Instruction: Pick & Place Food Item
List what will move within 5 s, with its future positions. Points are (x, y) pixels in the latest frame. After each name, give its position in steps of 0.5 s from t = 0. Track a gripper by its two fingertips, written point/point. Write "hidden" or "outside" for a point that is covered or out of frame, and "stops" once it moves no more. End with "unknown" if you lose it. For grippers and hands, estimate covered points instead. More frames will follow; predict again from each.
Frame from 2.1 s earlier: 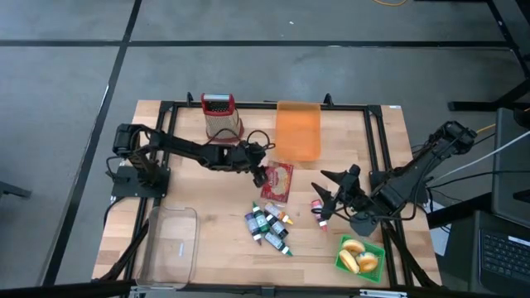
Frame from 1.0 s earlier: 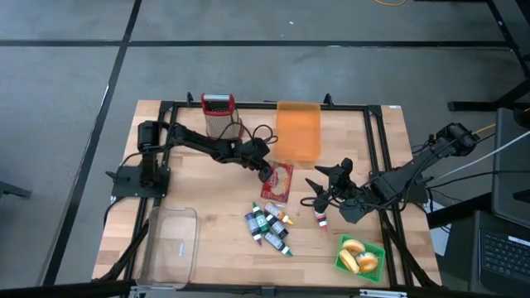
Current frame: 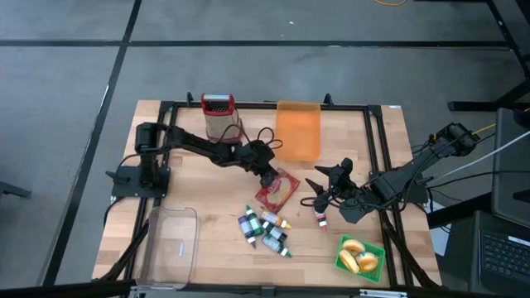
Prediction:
red food box: (277, 191) (291, 180) (302, 149) (304, 134) (297, 135) stops
robot's left gripper: (278, 174)/(278, 174) (288, 165)/(288, 165) (295, 135)/(295, 135) (299, 119)/(299, 119) (299, 112)/(300, 113) (302, 120)/(304, 128) (285, 178)/(283, 189) (259, 226)/(256, 238) (249, 232)/(245, 242) (250, 229)/(245, 239) (247, 230)/(243, 238)

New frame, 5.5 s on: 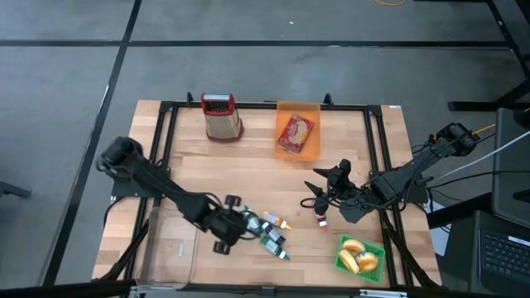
robot's left gripper: (242, 225)/(240, 231) (195, 224)/(195, 230) (172, 230)/(172, 236) (184, 225)/(186, 237) (203, 217)/(205, 229) (236, 214)/(236, 227) (251, 211)/(250, 223) (264, 214)/(262, 225) (267, 209)/(265, 220) (271, 211)/(269, 222) (273, 214)/(271, 222)
robot's right gripper: (305, 181)/(313, 170) (305, 181)/(313, 170) (304, 179)/(313, 168) (303, 175)/(312, 165) (296, 187)/(302, 174) (345, 231)/(337, 211) (374, 242)/(360, 228) (372, 237)/(359, 225) (366, 236)/(354, 224) stops

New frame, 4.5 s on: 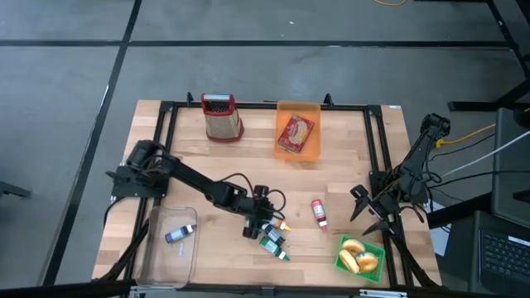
orange bottle: (276, 220) (273, 219) hidden hidden (176, 225) (175, 225) (175, 225) (175, 225) (175, 225) (175, 225) hidden
green bottle: (251, 221) (247, 223) (247, 223) (247, 223) (247, 223) (247, 223) (247, 223) hidden hidden hidden (193, 231)
robot's left gripper: (271, 211)/(269, 222) (273, 214)/(271, 222) (255, 221)/(253, 227) (184, 231)/(185, 238) (168, 228)/(171, 235) (186, 218)/(190, 231) (228, 212)/(227, 224) (248, 218)/(242, 228) (247, 220)/(242, 229) (241, 219)/(238, 225) (200, 222)/(200, 230)

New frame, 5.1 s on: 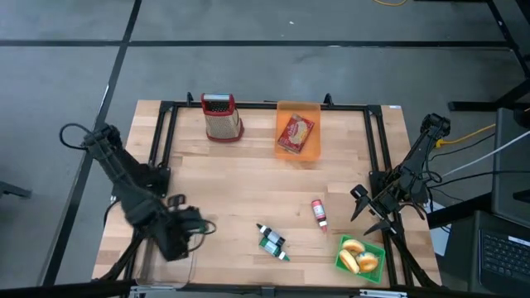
green bottle: (193, 231) (177, 242) (181, 244) hidden hidden (187, 247) stops
robot's left gripper: (192, 226)/(192, 234) (174, 238)/(176, 245) (177, 243)/(181, 252) (199, 239)/(202, 252) (235, 216)/(235, 229) (258, 221)/(255, 233) (272, 224)/(268, 234) (273, 225)/(268, 236) (272, 221)/(268, 231) (271, 223)/(267, 233) (272, 227)/(269, 232)

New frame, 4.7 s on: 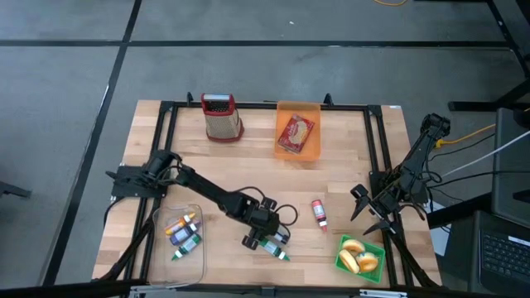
black bottle: (275, 233) (276, 230) (242, 231) (208, 232) (181, 238) (184, 240) stops
robot's left gripper: (271, 224)/(267, 234) (270, 225)/(267, 230) (245, 223)/(243, 229) (198, 231)/(198, 238) (172, 238)/(174, 244) (172, 237)/(176, 247) (213, 230)/(215, 243) (258, 225)/(255, 238) (273, 238)/(268, 250) (268, 239)/(264, 250) (265, 240)/(262, 249)

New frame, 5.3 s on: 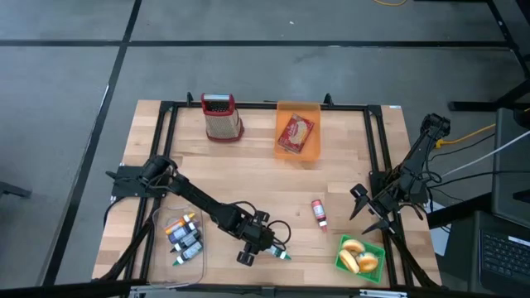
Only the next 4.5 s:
teal bottle: (275, 250) (250, 236) (196, 226) (185, 232) stops
robot's left gripper: (265, 241)/(262, 249) (239, 227)/(238, 236) (182, 224)/(185, 233) (171, 236)/(175, 243) (177, 231)/(182, 244) (215, 212)/(216, 226) (271, 196)/(267, 208) (306, 202)/(299, 211) (321, 206)/(313, 213) (321, 206)/(312, 213)

